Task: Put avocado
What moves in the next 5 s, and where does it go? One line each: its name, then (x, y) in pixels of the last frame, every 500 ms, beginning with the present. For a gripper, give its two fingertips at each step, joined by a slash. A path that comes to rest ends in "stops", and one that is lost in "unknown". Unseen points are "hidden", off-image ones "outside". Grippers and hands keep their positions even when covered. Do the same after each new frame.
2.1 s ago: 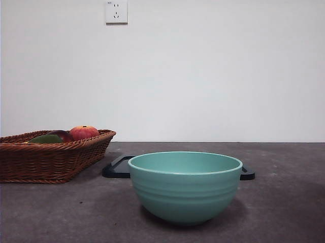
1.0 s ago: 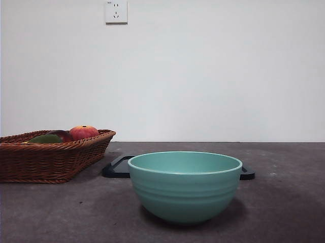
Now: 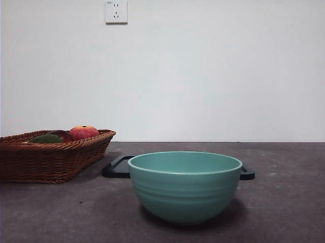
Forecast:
green avocado: (45, 145) (45, 145) (45, 145) (45, 145) (45, 145) (45, 145) (43, 145) (42, 131) (70, 75) (151, 78) (186, 151)
left gripper: outside outside outside outside outside (11, 131)/(61, 123) (21, 158)/(63, 155) (25, 142)/(58, 143) (52, 82)/(90, 84) (131, 87)/(177, 87) (165, 159)/(214, 164)

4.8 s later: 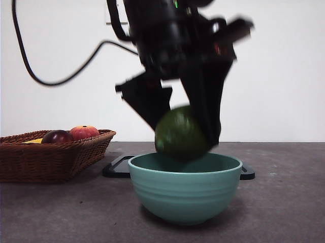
green avocado: (185, 134) (188, 172) (191, 178) (192, 181) (192, 181) (192, 181) (192, 181) (189, 181) (184, 180) (175, 149) (172, 142)
teal bowl: (185, 187) (185, 187) (185, 188) (186, 188) (186, 188) (186, 188) (186, 188) (186, 188) (185, 187) (176, 153) (173, 144)
left gripper: (164, 140)/(214, 146) (166, 180)/(214, 185) (163, 150)/(220, 145) (161, 131)/(224, 121) outside outside outside outside outside outside outside
right gripper: outside outside outside outside outside outside (243, 67)/(289, 100) (214, 159)/(265, 164) (216, 177)/(241, 179) (206, 149)/(212, 149) (197, 143)/(201, 144)

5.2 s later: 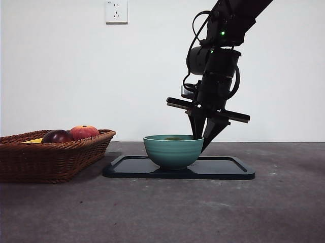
right gripper: (197, 151)/(201, 153) (213, 89)/(250, 91) (234, 21)/(280, 23) outside outside outside outside outside outside outside outside

